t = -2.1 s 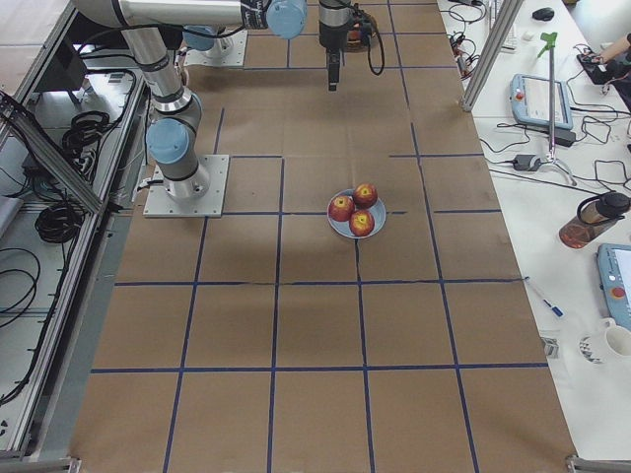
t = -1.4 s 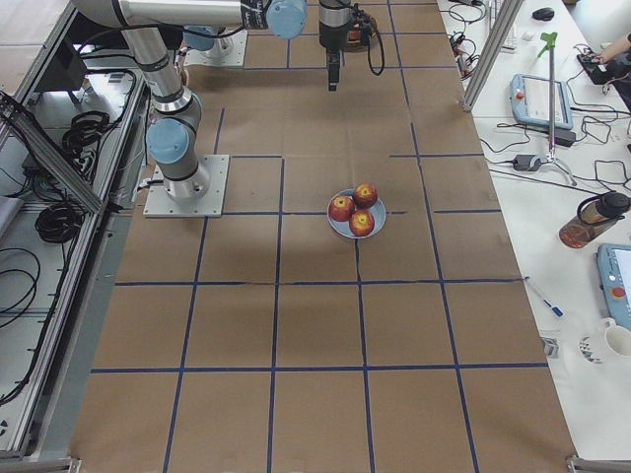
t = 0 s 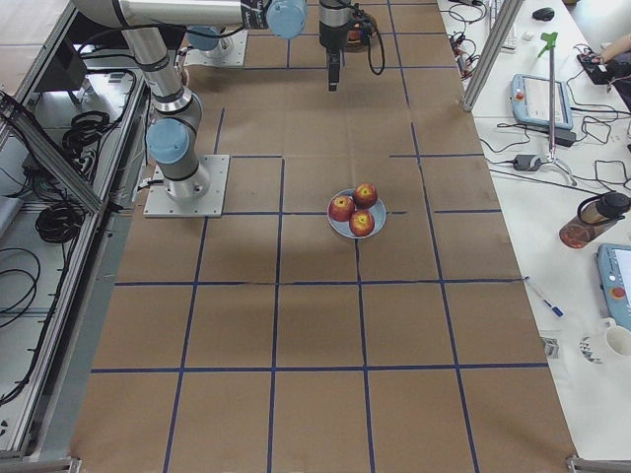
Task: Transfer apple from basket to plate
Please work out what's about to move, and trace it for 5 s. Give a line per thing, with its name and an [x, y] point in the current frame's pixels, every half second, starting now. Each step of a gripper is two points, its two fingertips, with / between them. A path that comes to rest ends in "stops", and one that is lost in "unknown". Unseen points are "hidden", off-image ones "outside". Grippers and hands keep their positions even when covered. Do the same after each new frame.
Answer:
red-yellow apple: hidden hidden hidden hidden hidden hidden hidden [346, 81] [346, 96] stops
robot's left gripper: outside [342, 0]/[337, 12] [358, 12]/[354, 23] [359, 25]/[355, 36] [356, 31]/[354, 38] [356, 26]/[355, 32] [355, 40]/[356, 48] [348, 79]/[349, 88] [349, 96]/[350, 104] stops

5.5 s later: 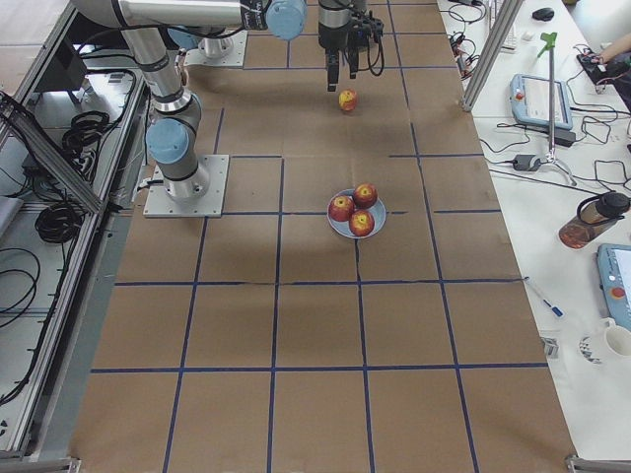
red-yellow apple: [348, 100] [348, 100] [348, 100] [348, 100] [348, 100] [348, 100] [349, 100] [349, 100] [352, 97] [358, 96] [355, 133]
robot's left gripper: [352, 61]/[354, 76] [351, 4]/[349, 18] outside outside stops
robot's right gripper: [331, 72]/[332, 91] [332, 73]/[333, 93] [338, 70]/[338, 89] [344, 60]/[344, 78] [348, 63]/[347, 79] [349, 77]/[349, 93] [348, 89]/[348, 104] [347, 96]/[347, 108] [351, 96]/[351, 104] [358, 90]/[359, 99] [355, 122]/[357, 133]

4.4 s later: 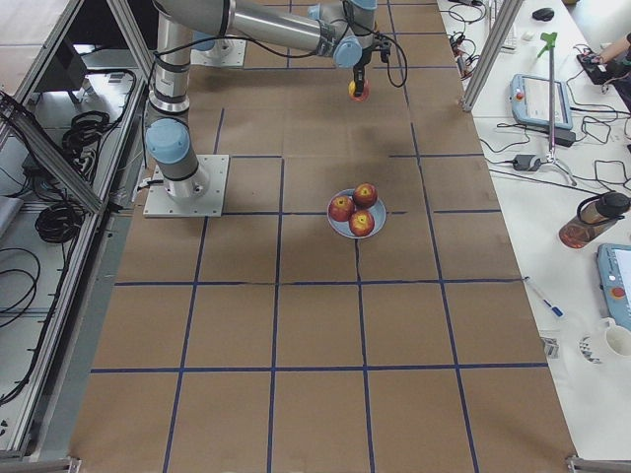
red-yellow apple: [359, 90] [356, 127] [354, 163] [362, 189] [361, 196] stops
robot's right gripper: [357, 89]/[358, 98] [356, 114]/[358, 125] [349, 159]/[352, 172] [356, 184]/[360, 197] [355, 193]/[359, 206] [356, 192]/[360, 208] [356, 178]/[364, 202] [348, 132]/[355, 154] [334, 90]/[337, 112] [325, 74]/[326, 94] [325, 72]/[326, 91]

